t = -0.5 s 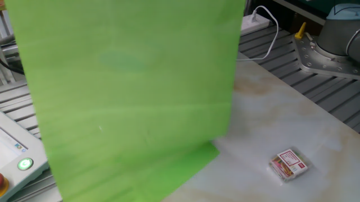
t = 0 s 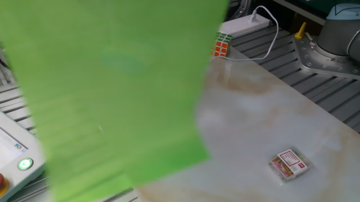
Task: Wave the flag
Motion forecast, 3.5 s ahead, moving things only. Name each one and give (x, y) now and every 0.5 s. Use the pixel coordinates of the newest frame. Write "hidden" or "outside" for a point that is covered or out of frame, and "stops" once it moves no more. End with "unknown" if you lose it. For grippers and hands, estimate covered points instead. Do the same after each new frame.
green flag on white pole: (114, 85) (116, 86) (118, 86) (121, 85) (124, 83) (132, 93) (135, 128) (135, 128)

